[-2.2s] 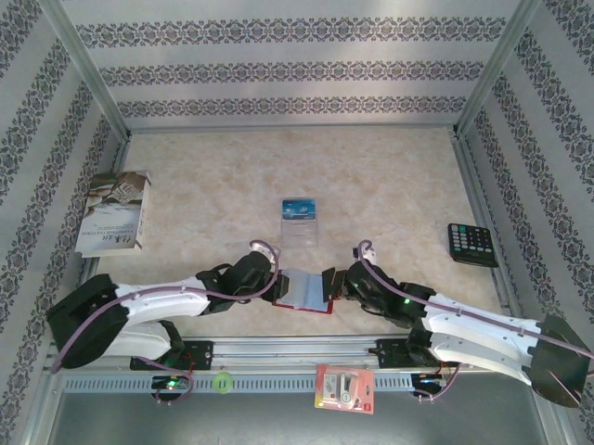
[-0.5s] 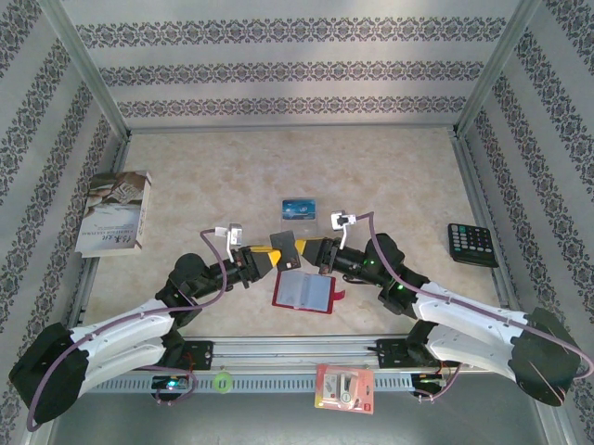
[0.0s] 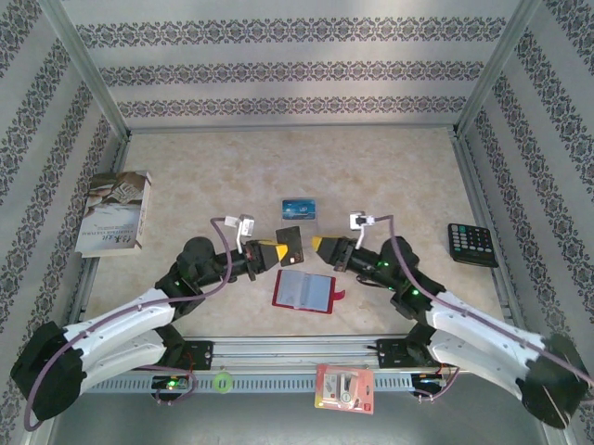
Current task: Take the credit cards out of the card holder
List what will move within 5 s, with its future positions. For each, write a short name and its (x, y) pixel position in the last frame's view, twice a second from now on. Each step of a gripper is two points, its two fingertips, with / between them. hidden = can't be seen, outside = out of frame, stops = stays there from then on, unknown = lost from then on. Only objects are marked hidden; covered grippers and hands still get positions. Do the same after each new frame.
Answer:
black credit card: (290, 246) (303, 229) hidden (299, 221) stops
robot's left gripper: (286, 248)/(286, 248) (302, 223)/(302, 223) (308, 214)/(308, 215) (304, 215)/(304, 215) (299, 215)/(299, 215) (298, 216)/(298, 218) (296, 174)/(301, 188) (247, 177)/(280, 194) (218, 244)/(241, 243) (212, 261)/(230, 257) (236, 279)/(246, 277)
robot's right gripper: (312, 240)/(315, 240) (347, 250)/(350, 251) (351, 252)/(354, 253) (355, 252)/(358, 254) (357, 251)/(360, 253) (358, 250)/(360, 252) (356, 252)/(360, 255) (313, 283)/(327, 279) (285, 284)/(299, 274) (279, 293)/(290, 285) (284, 288)/(284, 288)

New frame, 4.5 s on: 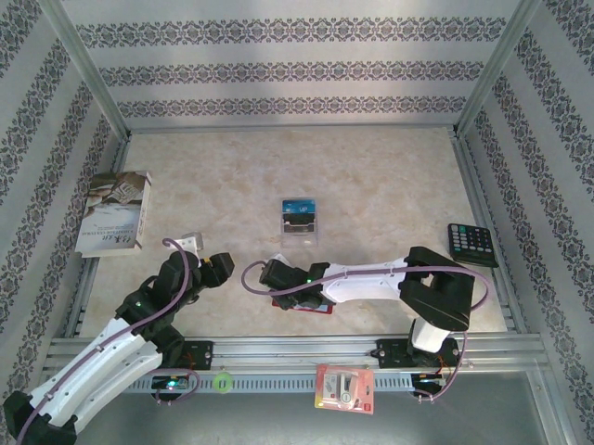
red card holder: (304, 291) (304, 291) (304, 291) (302, 292) (300, 293) (294, 288) stops
robot's left gripper: (213, 261)/(230, 257) (236, 279)/(247, 277) (222, 271)/(244, 267) (207, 269)/(236, 264) (219, 271)/(241, 268) (252, 276)/(255, 276) (270, 289)/(270, 289) (270, 294)/(271, 293) (271, 294)/(271, 294) (273, 292)/(274, 292) (302, 296)/(302, 297)
robot's right gripper: (280, 293)/(290, 285) (284, 288)/(284, 288) (280, 285)/(293, 276) (280, 295)/(294, 285) (284, 289)/(284, 289) (280, 284)/(281, 284) (279, 285)/(279, 285) (279, 286)/(279, 286) (286, 284)/(295, 280) (308, 269)/(325, 264) (320, 269)/(337, 265)

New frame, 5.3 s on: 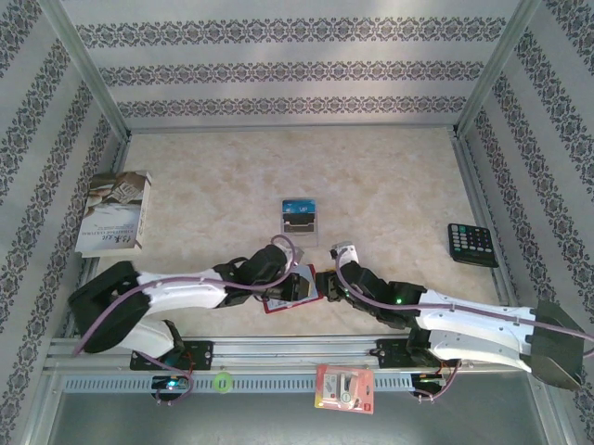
red card holder: (291, 288) (292, 288) (296, 287) (297, 286) (298, 286) (299, 285) (300, 285) (300, 285) (302, 285) (304, 283) (305, 282)
white patterned credit card: (278, 290) (278, 290) (282, 287) (283, 286) (283, 286) (284, 285) (291, 284) (300, 284) (310, 284) (316, 283) hidden
robot's left gripper: (306, 289)/(310, 290) (269, 293)/(274, 293) (272, 284)/(274, 284) (268, 281)/(272, 281) (271, 285)/(272, 285) (273, 284)/(274, 284) (274, 283)/(275, 283) (274, 283)/(275, 283) (276, 282)/(277, 282) (279, 281)/(279, 281) (275, 278)/(282, 279)
robot's right gripper: (318, 274)/(326, 272) (297, 281)/(298, 281) (316, 290)/(317, 290) (287, 275)/(295, 273) (289, 277)/(295, 277) (293, 278)/(298, 279) (297, 276)/(297, 277) (309, 274)/(309, 274) (313, 275)/(314, 275) (306, 280)/(309, 280) (310, 262)/(310, 262)

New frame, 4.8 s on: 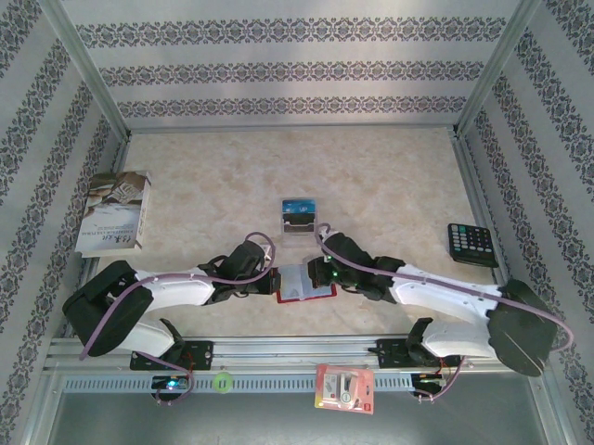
robot's left gripper: (279, 281)/(280, 282) (265, 266)/(282, 269) (240, 265)/(266, 267) (235, 266)/(262, 266) (234, 268)/(260, 266) (235, 269)/(260, 266) (233, 259)/(257, 256) (229, 271)/(252, 266) (229, 273)/(251, 268) (234, 273)/(252, 269) (258, 281)/(265, 280)
robot's right gripper: (310, 268)/(310, 268) (308, 239)/(308, 239) (298, 220)/(298, 220) (295, 223)/(295, 223) (295, 224)/(295, 223) (294, 228)/(298, 219) (287, 209)/(299, 199) (287, 288)/(299, 278) (281, 290)/(291, 280) (284, 282)/(284, 282) (285, 281)/(286, 281)

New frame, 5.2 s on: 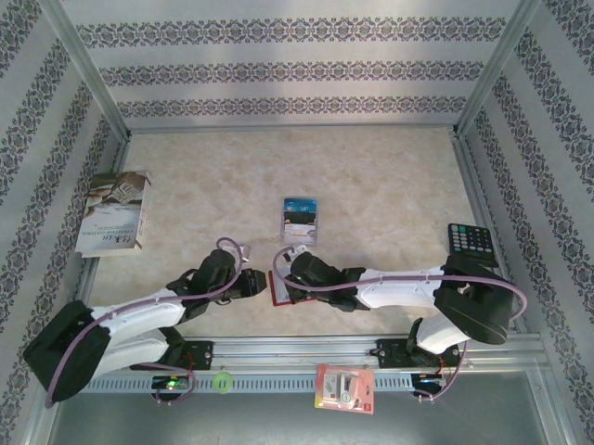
robot's left gripper: (264, 281)/(268, 280) (281, 283)/(281, 283) (277, 283)/(277, 283) (304, 283)/(306, 283) (313, 289)/(319, 290) (270, 283)/(276, 283) (273, 286)/(276, 286) (274, 275)/(279, 276) (276, 280)/(279, 280) stops
robot's right gripper: (287, 280)/(287, 280) (287, 279)/(287, 279) (298, 277)/(311, 275) (317, 270)/(332, 269) (331, 270)/(340, 270) (296, 279)/(300, 278) (312, 286)/(314, 286) (299, 274)/(307, 273) (295, 275)/(301, 276) (297, 280)/(301, 280) (297, 281)/(298, 281)

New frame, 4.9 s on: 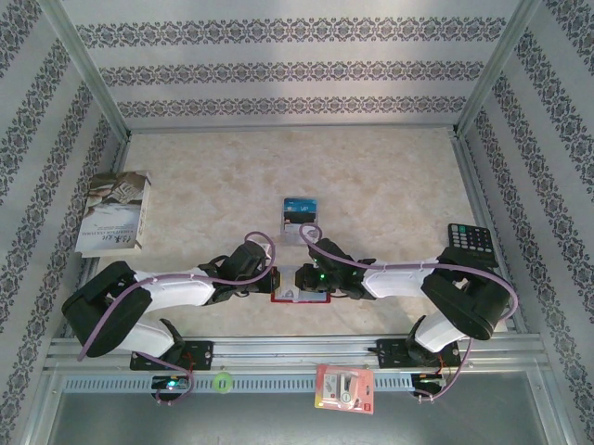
white patterned credit card: (288, 283) (294, 283) (304, 282) (313, 282) (312, 282) hidden hidden (299, 226) (298, 231) stops
robot's left gripper: (279, 280)/(279, 280) (279, 280)/(279, 280) (279, 280)/(279, 280) (279, 280)/(279, 280) (280, 279)/(281, 279) (278, 279)/(283, 280) (259, 263)/(281, 266) (243, 274)/(269, 275) (235, 277)/(261, 275) stops
robot's right gripper: (296, 281)/(299, 281) (302, 280)/(302, 280) (312, 279)/(312, 279) (315, 277)/(316, 277) (305, 278)/(309, 278) (309, 266)/(310, 266) (301, 237)/(301, 237) (298, 217)/(298, 217) (300, 223)/(300, 223) (299, 227)/(301, 223) (294, 206)/(306, 197)

